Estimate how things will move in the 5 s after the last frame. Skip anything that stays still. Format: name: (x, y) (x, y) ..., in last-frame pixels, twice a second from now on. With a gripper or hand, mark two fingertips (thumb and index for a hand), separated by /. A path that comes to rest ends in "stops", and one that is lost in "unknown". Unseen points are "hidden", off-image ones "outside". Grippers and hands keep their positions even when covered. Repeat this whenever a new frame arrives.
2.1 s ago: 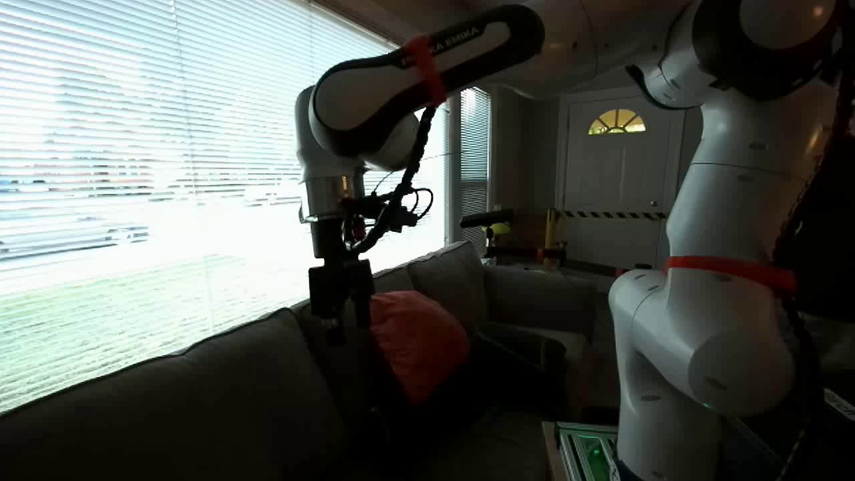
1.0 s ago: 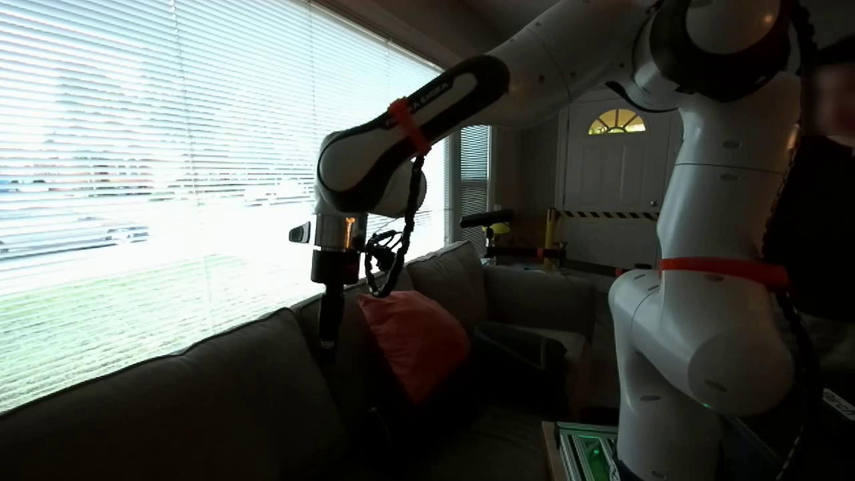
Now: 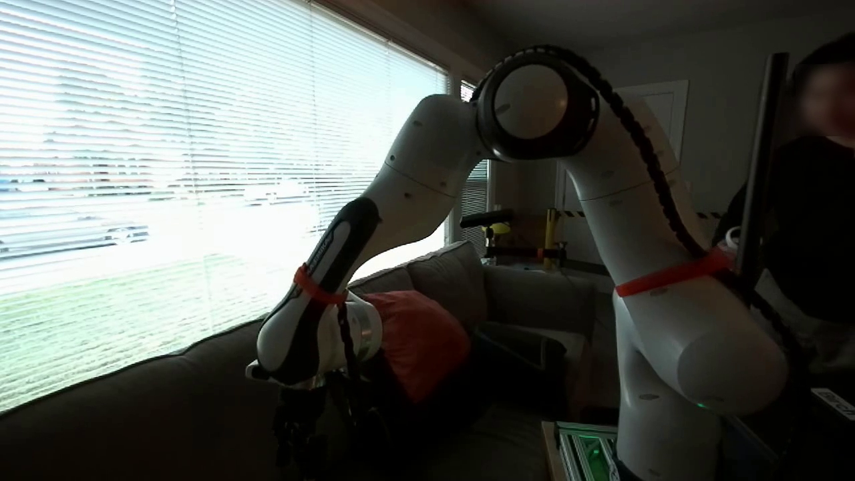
white VR controller: (736, 242) (746, 224) (734, 249) (737, 266) (750, 275) (715, 231) (704, 232) (697, 240) (692, 242) (692, 246) (688, 254)
human hand: (732, 242)/(720, 249) outside (727, 259)/(709, 267) outside outside (709, 218)/(696, 230) (708, 230)/(698, 242) (701, 239)/(693, 252) (697, 240)/(689, 254) (697, 245)/(688, 258) (694, 254)/(683, 266)
gripper: (284, 465)/outside (280, 458)/outside outside outside outside outside outside outside outside outside outside

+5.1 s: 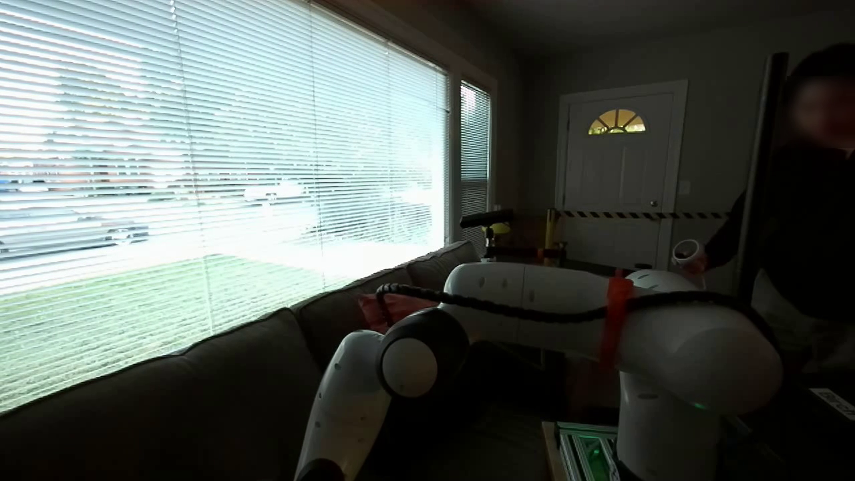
white VR controller: (688, 255) (683, 258) (688, 257) (691, 255) (719, 229) (745, 206) (732, 213) (720, 221) (711, 234) (705, 245) (703, 249)
human hand: (693, 255)/(683, 267) (688, 258)/(678, 269) (693, 256)/(683, 270) (695, 255)/(683, 270) outside outside outside (723, 218)/(712, 230) (715, 231)/(702, 243) (709, 241)/(696, 254) (707, 245)/(696, 260)

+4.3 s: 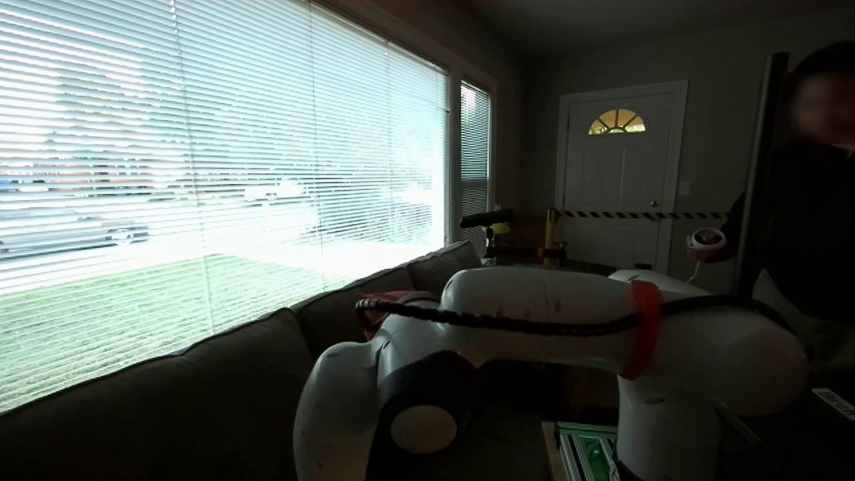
white VR controller: (705, 243) (703, 247) (701, 252) (712, 246) (739, 211) (730, 215) (720, 236) (708, 243) stops
human hand: (709, 239)/(696, 253) (707, 244)/(696, 258) (705, 249)/(696, 263) (712, 247)/(704, 262) outside (733, 211)/(723, 223) (723, 232)/(712, 244) (712, 239)/(700, 252) (711, 238)/(699, 251) (712, 237)/(702, 251) (714, 237)/(706, 251)

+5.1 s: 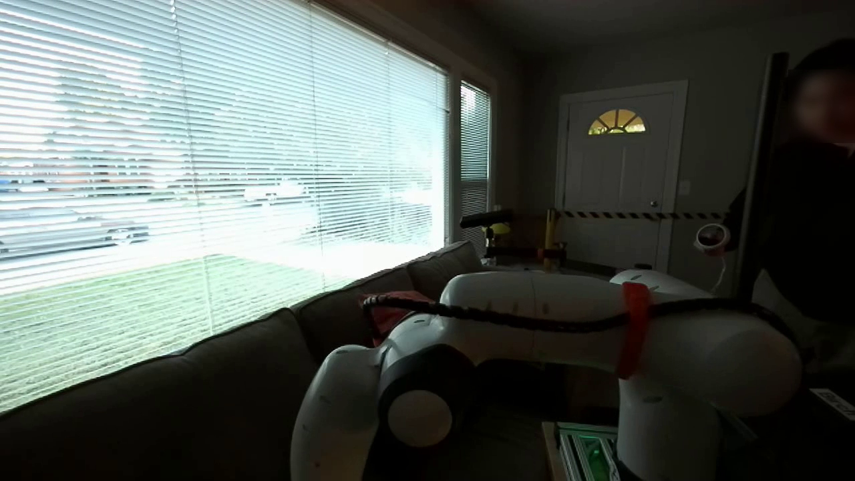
white VR controller: (712, 239) (715, 232) (717, 224) (721, 223) (728, 237) (721, 232) (719, 232) (725, 218) (718, 225) (710, 234) (712, 236)
human hand: (715, 237)/(707, 251) (717, 229)/(709, 243) (720, 221)/(711, 234) (724, 221)/(714, 233) (731, 234)/(720, 247) (724, 230)/(714, 244) (721, 230)/(713, 244) (729, 217)/(717, 230) (722, 223)/(713, 236) (714, 232)/(704, 245) (716, 234)/(706, 248)

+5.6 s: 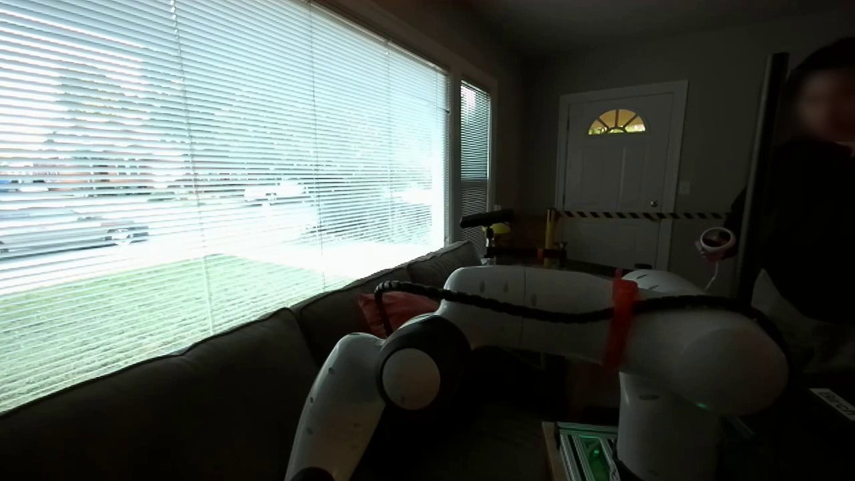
white VR controller: (716, 243) (717, 245) (718, 246) (725, 224) (736, 175) (734, 166) (719, 190) (706, 215) (700, 223) (702, 232) (702, 239)
human hand: (719, 240)/(709, 255) (719, 243)/(710, 257) (721, 243)/(712, 257) (727, 222)/(718, 236) (738, 173)/(729, 186) (735, 164)/(725, 178) (723, 187)/(712, 201) (710, 212)/(700, 226) (704, 221)/(694, 236) (707, 232)/(699, 245) (707, 239)/(699, 252)

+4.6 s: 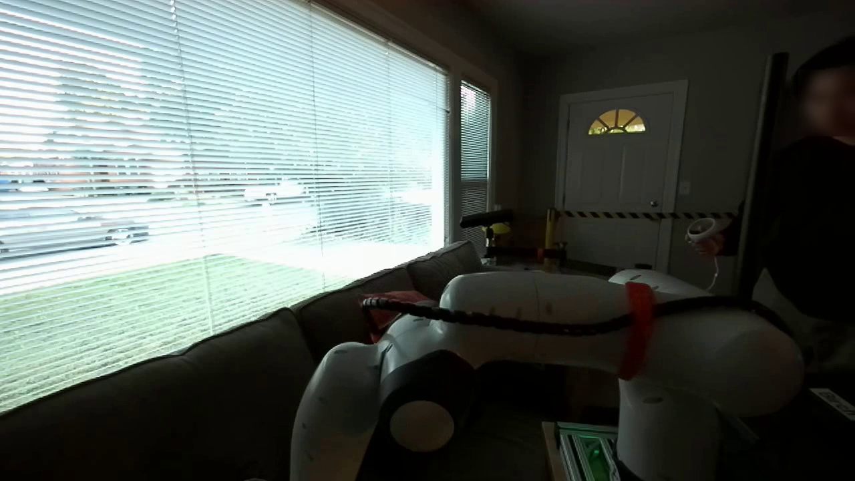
white VR controller: (703, 234) (701, 240) (712, 224) (708, 226) (716, 213) (726, 200) (733, 191) (731, 209) (725, 224) (719, 238) (712, 243)
human hand: (708, 234)/(700, 247) (707, 240)/(699, 253) (716, 223)/(708, 237) (714, 224)/(706, 238) (721, 212)/(713, 225) (729, 198)/(721, 211) (736, 188)/(727, 201) (733, 206)/(723, 218) (728, 220)/(716, 233) (721, 235)/(710, 247) (715, 240)/(705, 252)

